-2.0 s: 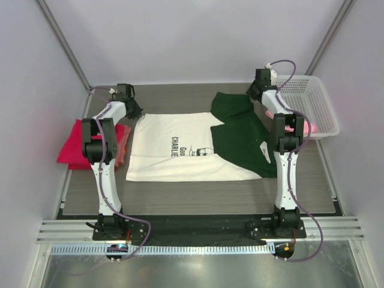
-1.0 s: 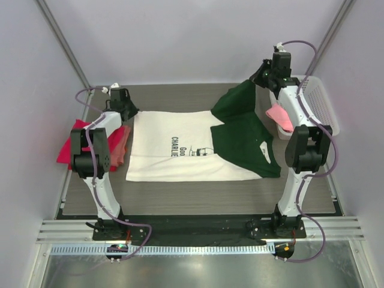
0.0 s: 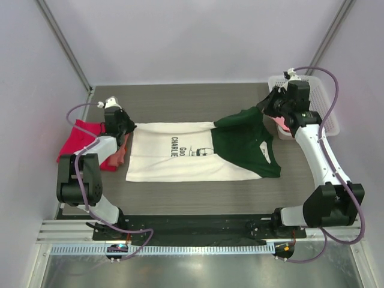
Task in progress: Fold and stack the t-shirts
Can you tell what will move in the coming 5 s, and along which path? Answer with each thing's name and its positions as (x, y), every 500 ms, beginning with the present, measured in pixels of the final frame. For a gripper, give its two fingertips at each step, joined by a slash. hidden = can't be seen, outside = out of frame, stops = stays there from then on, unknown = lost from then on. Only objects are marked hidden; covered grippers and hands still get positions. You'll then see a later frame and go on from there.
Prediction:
white and green t-shirt: (203, 149) (203, 153) (203, 157) stops
robot's left gripper: (133, 123)/(133, 123) (134, 128)/(134, 128) (134, 141)/(135, 141) (124, 148)/(132, 142) (125, 143)/(137, 130) (129, 146)/(142, 134) (126, 150)/(140, 140) (126, 150)/(139, 140) (125, 151)/(139, 140) (128, 150)/(141, 142) (133, 152)/(146, 146)
robot's right gripper: (259, 105)/(259, 106) (263, 128)/(263, 128) (268, 150)/(268, 150) (269, 150)/(278, 156) (243, 142)/(251, 145) (243, 145)/(250, 148) (243, 148)/(244, 148) (239, 152)/(239, 152) (221, 176)/(227, 177) (228, 164)/(235, 166) (247, 165)/(253, 168)

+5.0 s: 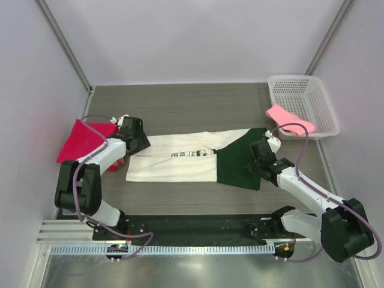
white and green t-shirt: (202, 158) (202, 158) (201, 160) (196, 153) (194, 137) (194, 136) (194, 136) (200, 141) (210, 148) stops
robot's left gripper: (133, 152)/(146, 146) (136, 151)/(137, 151) (130, 153)/(132, 152) (123, 157)/(136, 147) (140, 161)/(155, 156) (168, 178)/(180, 183) (168, 186)/(176, 189) (201, 198)/(201, 198) (213, 196)/(229, 206) (163, 170)/(177, 168) (170, 178)/(179, 175)
robot's right gripper: (246, 165)/(252, 167) (249, 167)/(255, 170) (252, 174)/(256, 177) (255, 159)/(258, 163) (234, 111)/(245, 119) (236, 130)/(247, 137) (239, 132)/(250, 138) (244, 125)/(256, 133) (247, 124)/(257, 130) (210, 145)/(214, 146) (189, 165)/(189, 165)

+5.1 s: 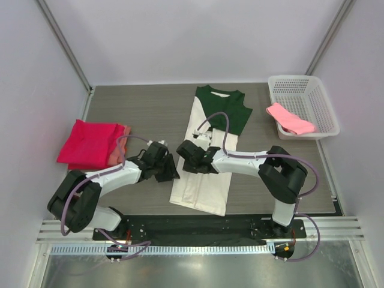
robot's left gripper: (172, 178)/(179, 177) (180, 176)/(181, 176) (182, 175)/(182, 175) (180, 177)/(180, 177) (180, 177)/(180, 177) (176, 181)/(180, 180) (166, 191)/(177, 187) (176, 195)/(182, 194) (179, 199)/(179, 199) (178, 200)/(184, 197) (180, 198)/(190, 193)
robot's right gripper: (187, 167)/(187, 167) (190, 170)/(190, 170) (210, 176)/(210, 176) (204, 177)/(205, 177) (193, 192)/(193, 192) (206, 200)/(210, 200) (219, 202)/(231, 204) (236, 161)/(247, 167) (235, 139)/(244, 145) (231, 123)/(233, 125) (229, 112)/(238, 119)

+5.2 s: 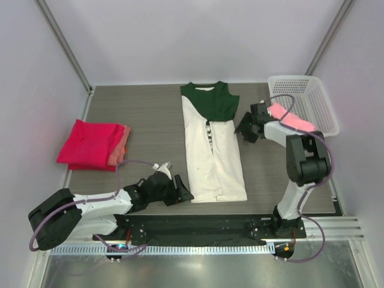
white and green t-shirt: (212, 142) (212, 142) (210, 143) (208, 144) (206, 146) (206, 137) (206, 126) (206, 122) stops
robot's left gripper: (184, 199)/(193, 196) (191, 198)/(196, 196) (187, 196)/(187, 196) (178, 200)/(179, 199) (179, 200)/(179, 200) (181, 182)/(181, 182) (186, 138)/(186, 138) (184, 122)/(184, 122) (175, 132)/(188, 122) (170, 157)/(179, 150) (177, 157)/(185, 151)
robot's right gripper: (235, 133)/(244, 139) (238, 178)/(248, 182) (234, 189)/(244, 192) (230, 200)/(239, 203) (229, 204)/(230, 204) (226, 181)/(226, 181) (232, 136)/(233, 136) (229, 124)/(230, 124) (225, 122)/(236, 128) (230, 153)/(235, 156) (227, 155)/(232, 158)

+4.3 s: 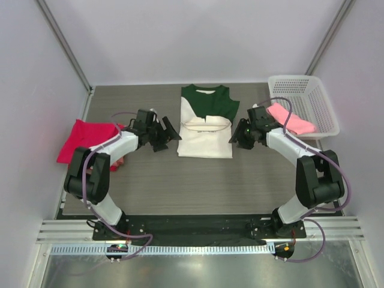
white and green t-shirt: (206, 122) (206, 122) (206, 122) (206, 123) (207, 132) (206, 145) (205, 147) (205, 141) stops
robot's left gripper: (169, 147)/(181, 138) (175, 158)/(184, 151) (180, 156)/(184, 152) (182, 155)/(182, 155) (182, 159)/(182, 158) (179, 162)/(179, 162) (179, 147)/(179, 147) (181, 123)/(181, 123) (166, 127)/(179, 118) (135, 131)/(150, 130) (119, 141)/(128, 142)
robot's right gripper: (230, 142)/(237, 146) (228, 156)/(234, 159) (228, 156)/(229, 156) (230, 156)/(230, 156) (235, 155)/(236, 155) (240, 154)/(241, 155) (236, 139)/(237, 140) (229, 117)/(230, 117) (225, 114)/(237, 120) (227, 126)/(236, 129) (226, 121)/(235, 125)

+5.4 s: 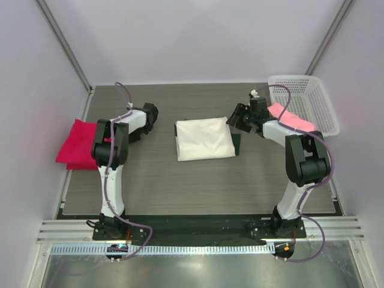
white and green t-shirt: (206, 139) (206, 139) (206, 139) (206, 139) (206, 139) (199, 144) (166, 135) (126, 134) (128, 134) (133, 130) (132, 130)
stack of folded red t-shirts: (93, 145) (130, 134) stops
robot's left gripper: (121, 143)/(122, 143) (153, 128)/(169, 128) (165, 133)/(183, 128) (177, 137)/(189, 132) (183, 129)/(184, 129) (180, 132)/(181, 132) (134, 123)/(135, 123) (95, 120)/(96, 120) (100, 122)/(100, 122) (104, 117)/(113, 103) (90, 101)/(103, 86)
robot's right gripper: (227, 122)/(236, 126) (224, 124)/(236, 129) (221, 123)/(230, 127) (219, 123)/(228, 127) (219, 124)/(220, 125) (217, 127)/(218, 127) (182, 119)/(183, 119) (145, 121)/(145, 121) (146, 116)/(146, 116) (149, 107)/(161, 109) (155, 105)/(166, 106)

